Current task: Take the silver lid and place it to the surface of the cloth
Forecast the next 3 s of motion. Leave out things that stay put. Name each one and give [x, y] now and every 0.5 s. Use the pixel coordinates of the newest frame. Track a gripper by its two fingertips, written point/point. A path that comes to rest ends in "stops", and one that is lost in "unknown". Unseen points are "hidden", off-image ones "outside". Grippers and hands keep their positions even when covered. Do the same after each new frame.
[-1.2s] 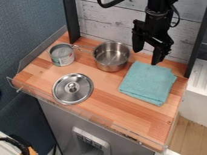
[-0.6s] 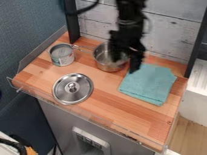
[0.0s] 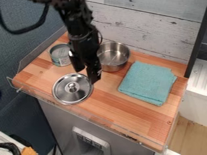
silver lid: [73, 89] [73, 89] [73, 89] [72, 89] [100, 79] [131, 70] [143, 80]
black robot gripper: [78, 71]/[92, 83] [64, 78]/[77, 92] [66, 84]/[73, 93] [66, 87]/[70, 92] [94, 76]/[99, 82] [125, 68]/[131, 74] [137, 78]/[143, 84]

